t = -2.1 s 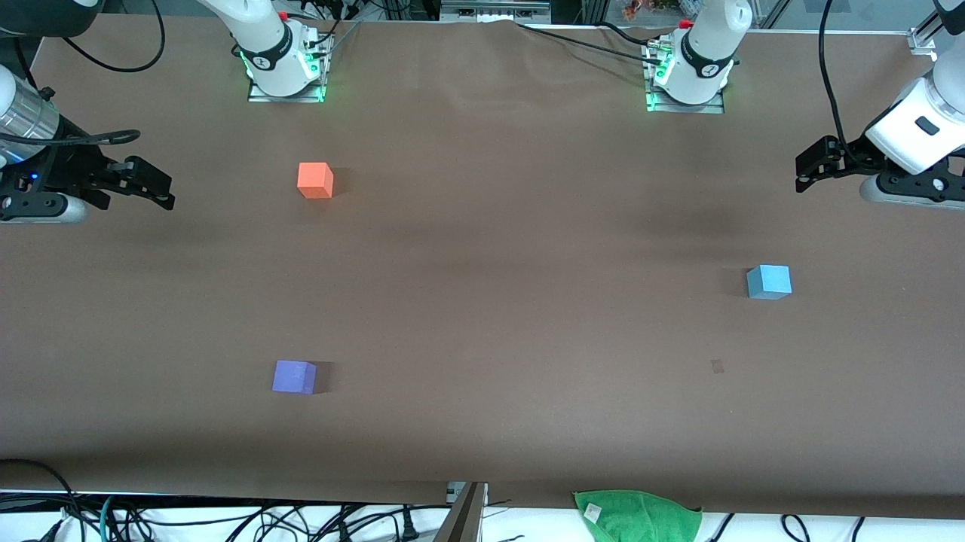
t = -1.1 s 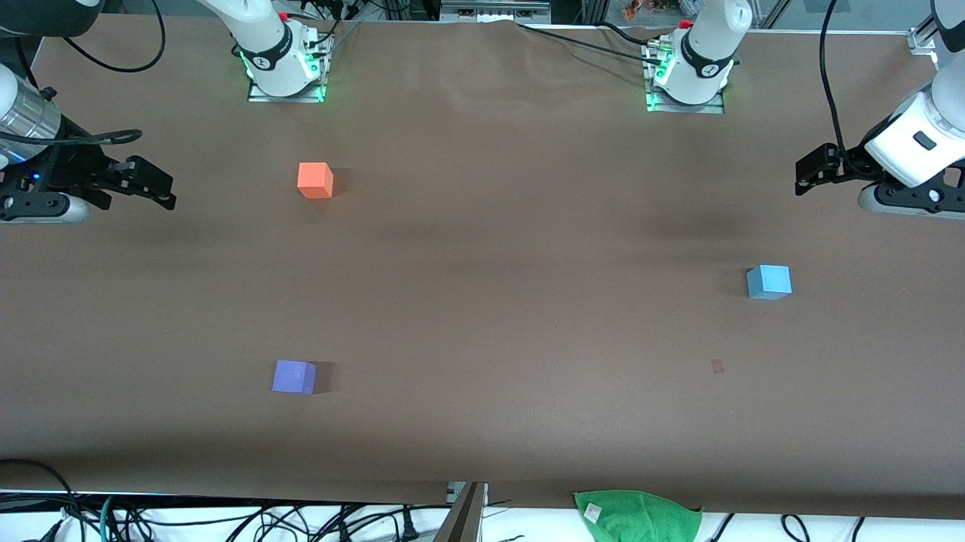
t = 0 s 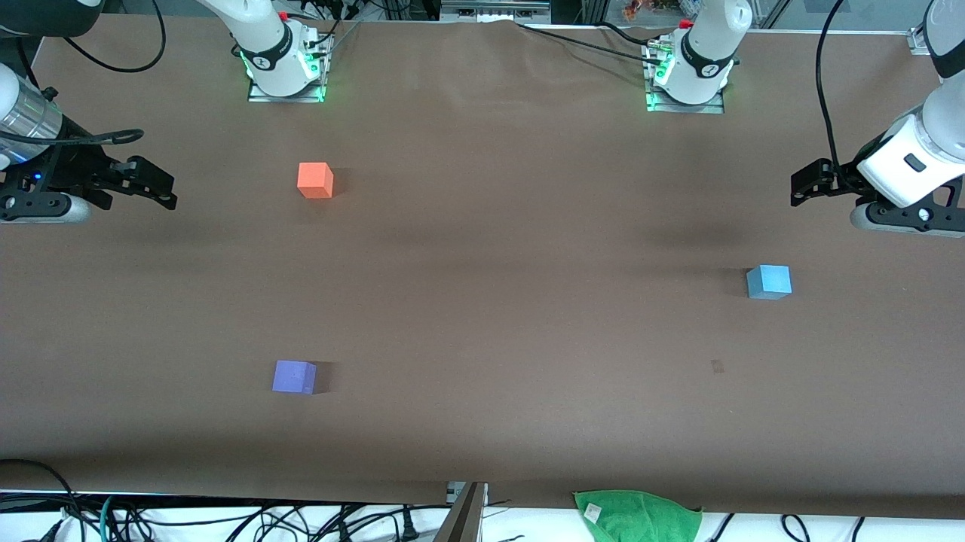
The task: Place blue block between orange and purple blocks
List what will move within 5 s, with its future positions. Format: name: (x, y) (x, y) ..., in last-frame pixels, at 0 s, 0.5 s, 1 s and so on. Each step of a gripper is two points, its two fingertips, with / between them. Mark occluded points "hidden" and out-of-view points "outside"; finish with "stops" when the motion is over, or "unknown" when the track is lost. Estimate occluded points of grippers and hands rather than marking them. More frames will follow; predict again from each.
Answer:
light blue block: (769, 282) (769, 282) (769, 282) (769, 282) (768, 282) (768, 282) (770, 290) (709, 272) (559, 271) hidden hidden
robot's left gripper: (795, 200)/(854, 206) (800, 205)/(859, 209) (820, 238)/(873, 239) (784, 282)/(827, 283) (755, 282)/(795, 284) (745, 281)/(776, 282) (754, 287)/(780, 289) (697, 265)/(726, 272) (543, 260)/(570, 262) (500, 272)/(525, 273) (495, 278)/(535, 278)

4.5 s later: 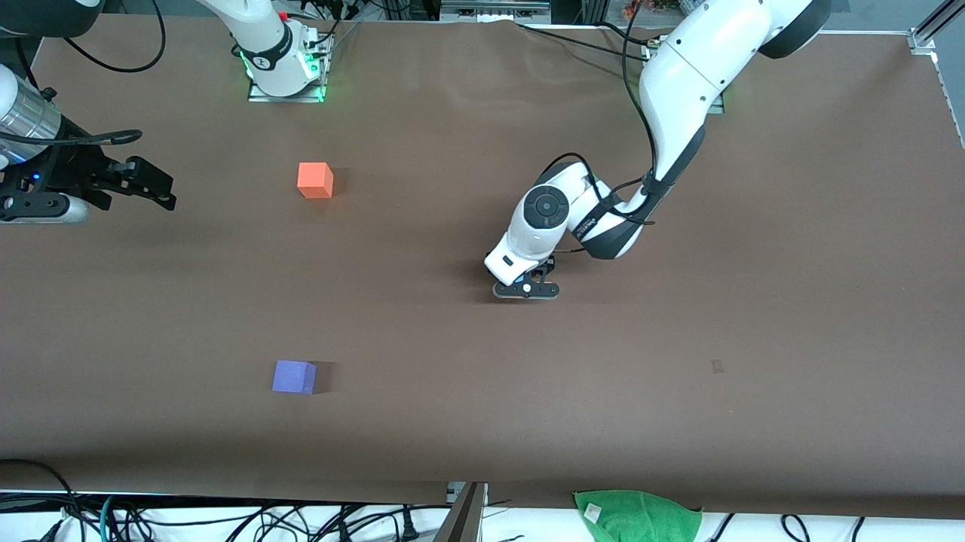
light blue block: hidden hidden (516, 275) (516, 275) (516, 275) (516, 275) (516, 275) (516, 275) (493, 287) (463, 302) (398, 303)
robot's left gripper: (501, 272)/(525, 272) (495, 277)/(534, 278) (551, 254)/(600, 248) (687, 211)/(745, 202) (804, 186)/(865, 190) (781, 172)/(840, 180) (790, 175)/(849, 182) (782, 183)/(840, 186) stops
robot's right gripper: (112, 204)/(171, 205) (115, 209)/(173, 209) (140, 220)/(195, 219) (201, 252)/(250, 250) (302, 264)/(350, 266) (431, 270)/(474, 273) (487, 261)/(527, 263) (497, 265)/(536, 267) (505, 273)/(531, 275) (481, 298)/(507, 300) (364, 304)/(391, 304)

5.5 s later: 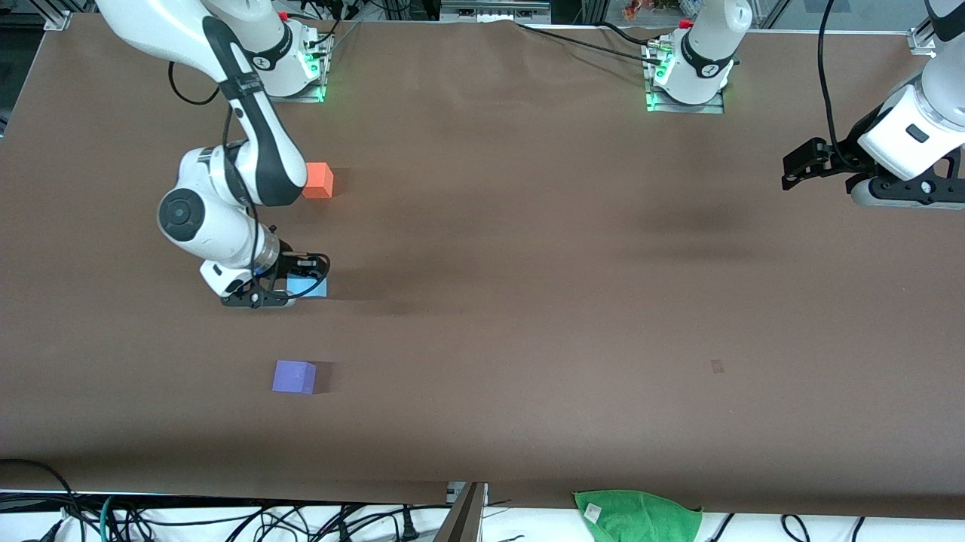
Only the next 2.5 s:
robot's right gripper: (294, 278)/(319, 277) (300, 270)/(324, 270) (292, 273)/(329, 273) (283, 261)/(323, 260) (226, 230)/(275, 226) (158, 210)/(212, 206)

